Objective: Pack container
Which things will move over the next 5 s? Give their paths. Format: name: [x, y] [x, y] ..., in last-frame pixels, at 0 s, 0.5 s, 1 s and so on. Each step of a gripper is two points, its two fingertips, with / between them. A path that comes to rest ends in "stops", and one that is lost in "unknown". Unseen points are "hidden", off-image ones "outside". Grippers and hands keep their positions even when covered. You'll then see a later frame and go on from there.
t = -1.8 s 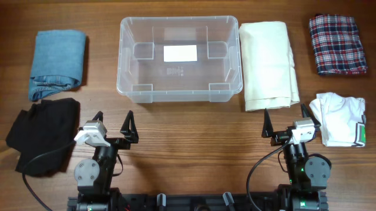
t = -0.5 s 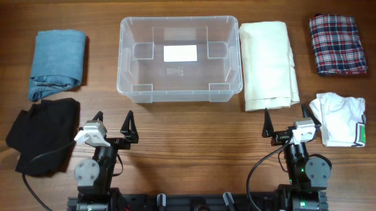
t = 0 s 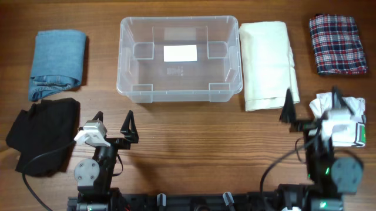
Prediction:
cream folded cloth: [269, 66] [269, 66] [269, 66] [269, 66] [269, 66] [269, 66] [269, 66] [258, 68] [257, 68] [236, 55] [208, 39]
robot's right gripper: [290, 87]/[332, 84] [310, 35]/[337, 32] [295, 58]/[312, 60] [295, 29]/[324, 29] [276, 52]/[298, 49] [282, 63]/[299, 63] [276, 63]/[289, 63] [268, 65]/[273, 65] [269, 65]/[270, 65] [291, 35]/[293, 34] [254, 16]/[255, 14]

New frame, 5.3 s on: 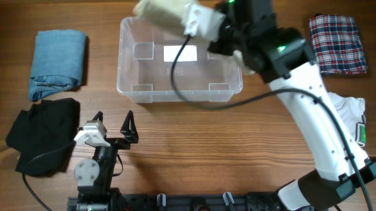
cream folded cloth: [191, 29] [176, 36] [179, 36] [179, 41] [178, 48] [179, 68] stops
robot's right gripper: [199, 24]/[200, 22] [174, 31]/[173, 29] [182, 27]/[181, 25] [175, 32]/[175, 31] [175, 37]/[173, 30] [171, 76]/[167, 48] [194, 48]/[211, 19] outside [359, 30]/outside [375, 60]/outside [357, 62]/[371, 79]

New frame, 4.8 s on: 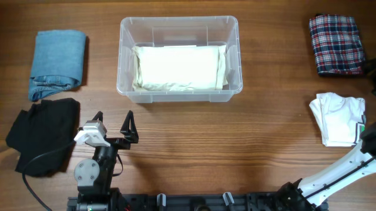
plaid folded cloth: [337, 45] [333, 42] [329, 39] [312, 35] [249, 28] [190, 29] [154, 37] [146, 43] [147, 48] [148, 53] [157, 58]
robot's right gripper: [362, 63]/[375, 81] [348, 53]/[362, 67] [339, 57]/[340, 58] [339, 19]/[341, 20] [273, 8]/[275, 7] [188, 15]/[190, 14] [153, 31]/[156, 30] [135, 40]/[137, 39] [132, 50]/[134, 49] [132, 61]/[145, 54] [161, 65]/[183, 56]

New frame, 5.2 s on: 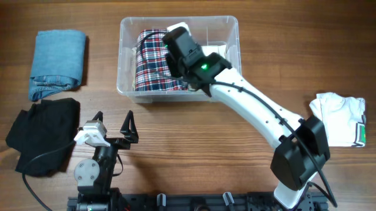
white folded shirt with green print: [339, 120] [339, 120] [339, 120] [339, 120] [339, 120] [339, 120] [339, 120] [339, 120] [339, 120] [339, 120] [330, 111]
robot's right gripper: [172, 58]/[186, 53] [192, 56]/[193, 56] [184, 63]/[199, 59] [176, 67]/[200, 58] [192, 47]/[220, 41] [299, 45]/[330, 61] [368, 95]/outside [367, 122]/outside [350, 125]/[363, 149] [350, 128]/[363, 152] [344, 112]/[352, 132]

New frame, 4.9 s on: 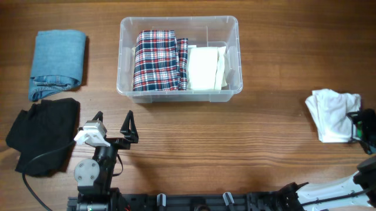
white folded shirt with green print: [334, 115] [314, 96] [298, 81] [293, 73] [275, 48] [213, 36] [151, 24] [131, 31] [131, 33] [114, 33] [116, 28]
robot's right gripper: [348, 115]/[358, 135] [326, 108]/[329, 119] [308, 97]/[308, 97] [305, 82]/[306, 83] [294, 48]/[296, 49] [236, 4]/[238, 4] [155, 15]/[157, 15] [136, 32]/[137, 32] [135, 36]/[137, 36] [120, 32]/[122, 32] [131, 27]/[132, 27]

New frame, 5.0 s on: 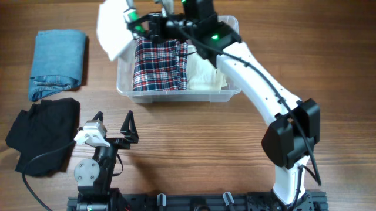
white folded shirt with green print: [116, 28] [129, 36] [139, 47] [150, 50] [152, 51] stops
robot's left gripper: [99, 114]/[127, 112] [99, 114]/[127, 112] [99, 114]/[127, 112] [99, 114]/[127, 112] [99, 114]/[127, 112] [99, 114]/[127, 112] [99, 114]/[127, 112] [99, 114]/[127, 112] [97, 112]/[126, 110] [84, 123]/[116, 118] [84, 119]/[117, 107]
robot's right gripper: [131, 27]/[132, 27] [137, 35]/[138, 34] [150, 55]/[151, 55] [164, 58]/[179, 60] [179, 40]/[194, 38] [154, 57]/[154, 57] [145, 53]/[161, 46] [269, 10]/[294, 23] [333, 32]/[351, 56] stops

